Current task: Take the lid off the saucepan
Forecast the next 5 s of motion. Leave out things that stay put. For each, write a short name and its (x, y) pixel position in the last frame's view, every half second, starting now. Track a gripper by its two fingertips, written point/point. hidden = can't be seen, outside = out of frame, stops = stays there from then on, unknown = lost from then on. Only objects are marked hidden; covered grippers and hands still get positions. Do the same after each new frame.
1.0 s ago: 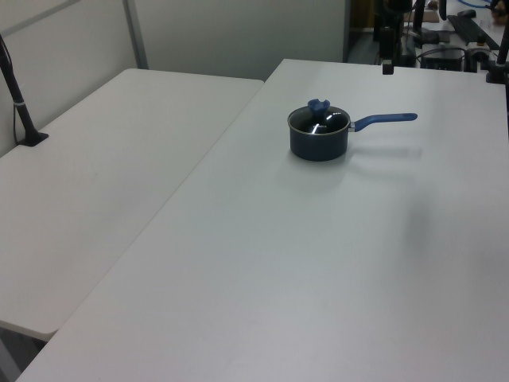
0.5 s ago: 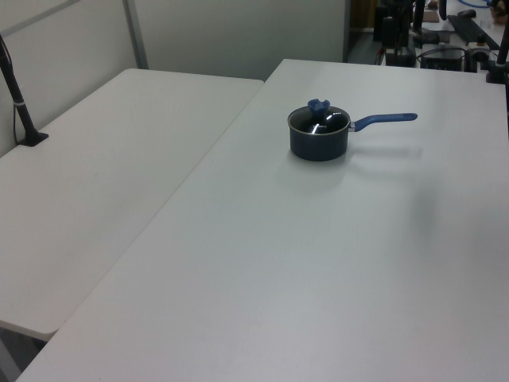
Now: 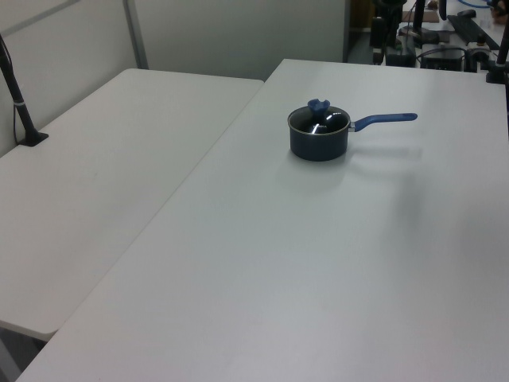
glass lid with blue knob: (319, 119) (319, 119) (319, 119) (319, 119) (319, 118) (320, 118) (319, 118) (314, 112) (315, 107) (313, 126) (316, 149)
gripper: (390, 47)/(378, 63) (358, 54)/(346, 69) (338, 72)/(325, 87) (329, 93)/(316, 109) (324, 99)/(311, 115) (321, 102)/(311, 115) (319, 105)/(311, 115) (316, 98)/(308, 108) (317, 91)/(309, 101) (311, 105)/(305, 116) (315, 135)/(310, 147)

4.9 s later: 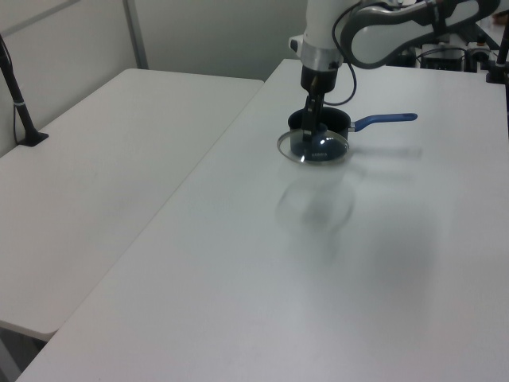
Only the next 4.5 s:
glass lid with blue knob: (313, 146) (325, 159) (335, 168) (350, 169) (376, 185) (380, 204) (379, 209) stops
gripper: (312, 128)/(307, 140) (326, 149)/(322, 163) (333, 152)/(330, 166) (348, 147)/(345, 161) (373, 168)/(373, 182) (375, 186)/(377, 202) (376, 192)/(378, 208) (371, 176)/(371, 200) (388, 99)/(382, 119) (398, 60)/(391, 76)

